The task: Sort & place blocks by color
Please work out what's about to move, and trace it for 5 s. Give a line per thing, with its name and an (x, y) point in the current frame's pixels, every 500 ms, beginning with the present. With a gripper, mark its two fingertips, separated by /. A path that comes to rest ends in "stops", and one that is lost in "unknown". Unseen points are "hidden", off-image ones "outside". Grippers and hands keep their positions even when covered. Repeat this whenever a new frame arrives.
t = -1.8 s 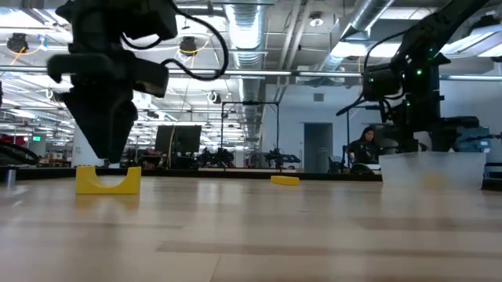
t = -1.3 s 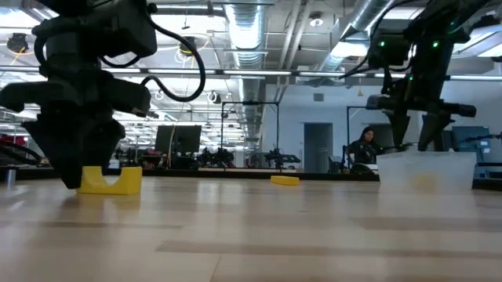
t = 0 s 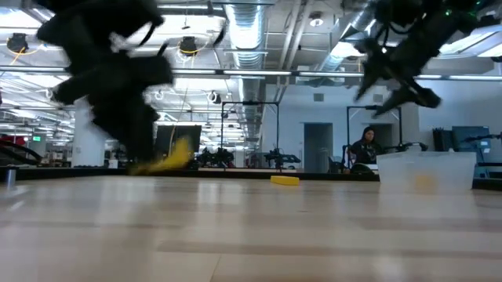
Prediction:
yellow arch block: (160, 159) (224, 119) (288, 80) (291, 75) (294, 70) (304, 67) (325, 74) (368, 115) (410, 156) (438, 181) (442, 181)
robot's left gripper: (150, 169)/(145, 170) (253, 98)/(254, 96) (283, 89)/(285, 87) (281, 90)/(283, 89) (291, 76)/(294, 74) (287, 82)/(290, 80) (276, 80)/(281, 76) (273, 113)/(282, 110) (282, 142)/(294, 138) (263, 153)/(283, 145) (274, 178)/(296, 178)
robot's right gripper: (353, 102)/(372, 117) (307, 43)/(318, 72) (292, 45)/(302, 75) (298, 62)/(310, 88) (277, 57)/(288, 84) (260, 73)/(269, 90) (295, 80)/(303, 90) (406, 127)/(418, 126) (408, 145)/(429, 141) (394, 138)/(420, 139) (395, 137)/(421, 139)

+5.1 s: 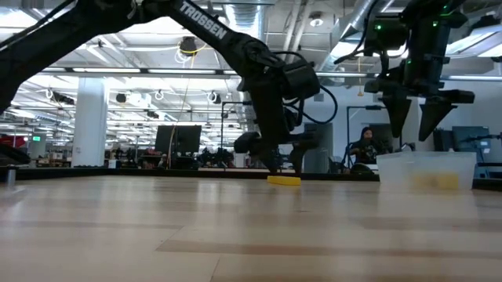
flat yellow block: (284, 180) (262, 181) (262, 181) (262, 181) (258, 181) (262, 158) (289, 100) (306, 81) (311, 84) (377, 112) (430, 112)
robot's left gripper: (273, 180)/(296, 181) (255, 168)/(276, 173) (267, 162)/(269, 167) (267, 170)/(254, 176) (262, 183)/(249, 188) (255, 181)/(254, 180) (296, 100)/(296, 98) (312, 81)/(313, 78) (314, 79)/(317, 75) (290, 76)/(299, 70) (289, 71)/(301, 62)
robot's right gripper: (395, 136)/(422, 139) (395, 136)/(421, 138) (394, 136)/(419, 138) (396, 135)/(421, 138) (395, 134)/(421, 138) (375, 128)/(403, 136) (312, 75)/(330, 98) (307, 66)/(325, 90) (315, 77)/(317, 80) (366, 98)/(370, 100) (425, 100)/(429, 99)

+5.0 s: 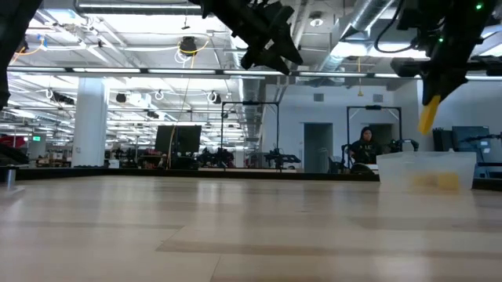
flat yellow block: (430, 112) (442, 152) (437, 172) (435, 180) stops
robot's left gripper: (289, 71)/(301, 62) (277, 61)/(290, 52) (241, 45)/(252, 35) (199, 33)/(202, 12) (171, 32)/(171, 32) (162, 36)/(162, 36) (162, 38)/(162, 38) (161, 37)/(161, 37) (140, 48)/(140, 48) (125, 67)/(125, 67) (112, 62)/(112, 62)
robot's right gripper: (425, 100)/(429, 99) (430, 139)/(445, 138) (384, 86)/(402, 97) (347, 46)/(347, 48) outside (409, 22)/(409, 22) (416, 21)/(416, 21) (402, 50)/(402, 50) (410, 60)/(410, 60) (407, 65)/(405, 67) (408, 65)/(405, 67)

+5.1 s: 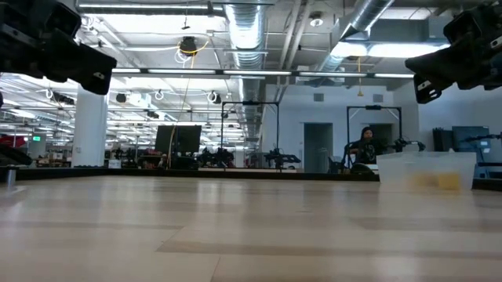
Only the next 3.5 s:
robot's left gripper: (112, 63)/(112, 63) (126, 75)/(126, 75) stops

